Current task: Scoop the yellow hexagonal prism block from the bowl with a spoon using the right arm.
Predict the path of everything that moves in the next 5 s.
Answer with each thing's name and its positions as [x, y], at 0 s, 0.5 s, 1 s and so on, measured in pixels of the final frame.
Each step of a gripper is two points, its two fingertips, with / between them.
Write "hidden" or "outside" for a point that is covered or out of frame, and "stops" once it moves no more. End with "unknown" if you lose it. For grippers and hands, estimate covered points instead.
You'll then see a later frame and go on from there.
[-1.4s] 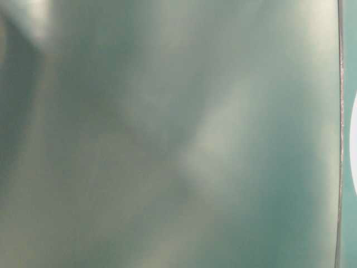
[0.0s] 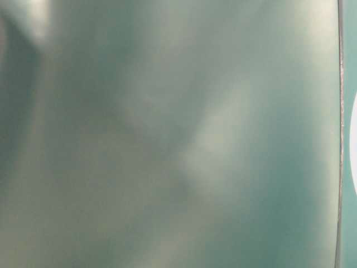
red plastic spoon: hidden hidden hidden hidden hidden hidden hidden hidden hidden [336, 56] [340, 65]
black robot gripper: outside outside outside outside outside outside outside outside outside [318, 27]/[322, 21] [335, 59]/[338, 53]

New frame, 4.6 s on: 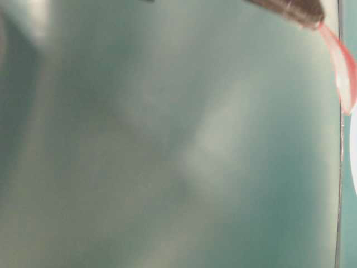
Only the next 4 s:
red plastic spoon: [336, 56] [341, 67] [348, 70] [355, 74] [355, 106] [352, 124] [345, 128] [286, 129] [233, 111]
yellow hexagonal block: hidden hidden hidden hidden hidden hidden hidden [263, 171] [233, 145]
black robot gripper: [318, 27]/[322, 21] [340, 67]/[342, 62] [349, 76]/[350, 71] [356, 86]/[356, 81] [356, 118]/[356, 113] [356, 132]/[356, 127] [346, 130]/[349, 125] [281, 115]/[286, 112] [226, 88]/[231, 86]

